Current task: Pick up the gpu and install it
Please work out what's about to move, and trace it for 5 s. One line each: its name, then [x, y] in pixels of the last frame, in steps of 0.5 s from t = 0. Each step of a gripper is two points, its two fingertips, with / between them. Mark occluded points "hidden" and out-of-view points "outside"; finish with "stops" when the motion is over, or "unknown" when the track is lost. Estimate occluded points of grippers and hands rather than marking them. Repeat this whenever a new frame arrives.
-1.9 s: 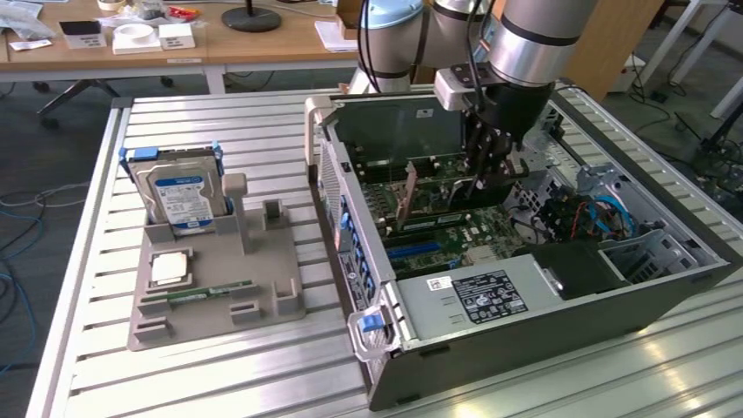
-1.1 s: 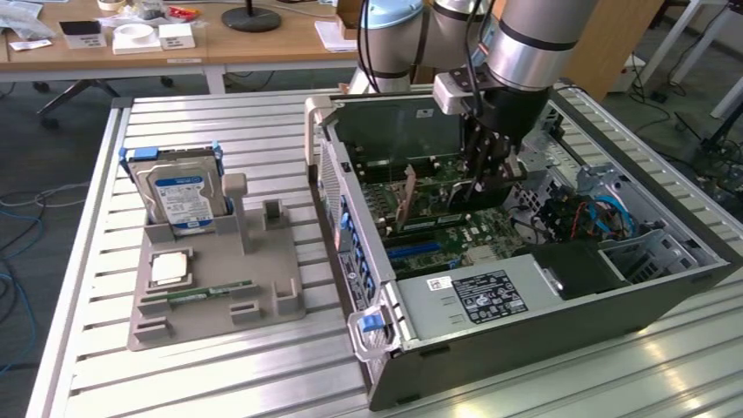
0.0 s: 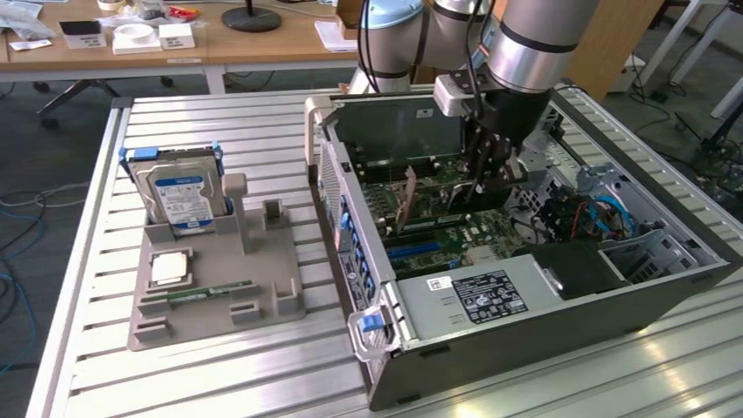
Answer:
graphics card with metal bracket: [454, 199] [453, 199] [452, 200] [452, 202] [451, 203] [450, 206] [447, 208] [446, 210] [442, 212] stops
gripper: [469, 189]/[474, 198] [468, 190]/[473, 199] [467, 191]/[472, 200] [466, 191]/[471, 200] [465, 192]/[470, 202] [465, 195]/[470, 205] [461, 197]/[466, 207] [459, 200]/[464, 209] [456, 202]/[460, 212] [455, 204]/[459, 214] [451, 206]/[456, 216]

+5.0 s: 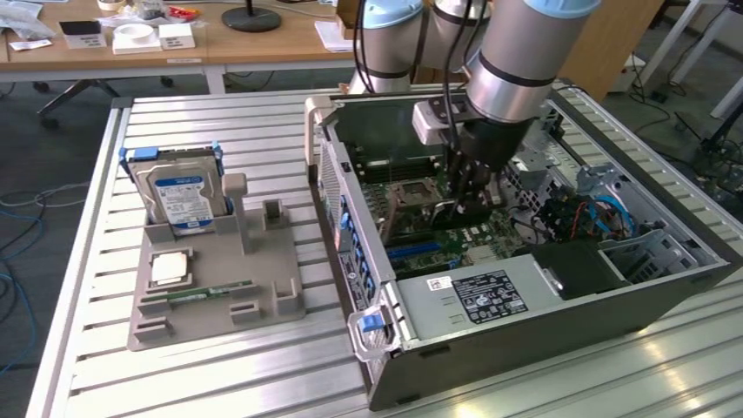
graphics card with metal bracket: [439, 216] [435, 218] [431, 220] [429, 222] [428, 224] [426, 225] [424, 227] stops
gripper: [451, 206]/[456, 216] [447, 208]/[452, 218] [444, 210]/[449, 220] [442, 213]/[447, 223] [442, 213]/[446, 223] [439, 214]/[443, 224] [438, 216]/[442, 226] [438, 217]/[442, 227] [435, 220]/[439, 230] stops

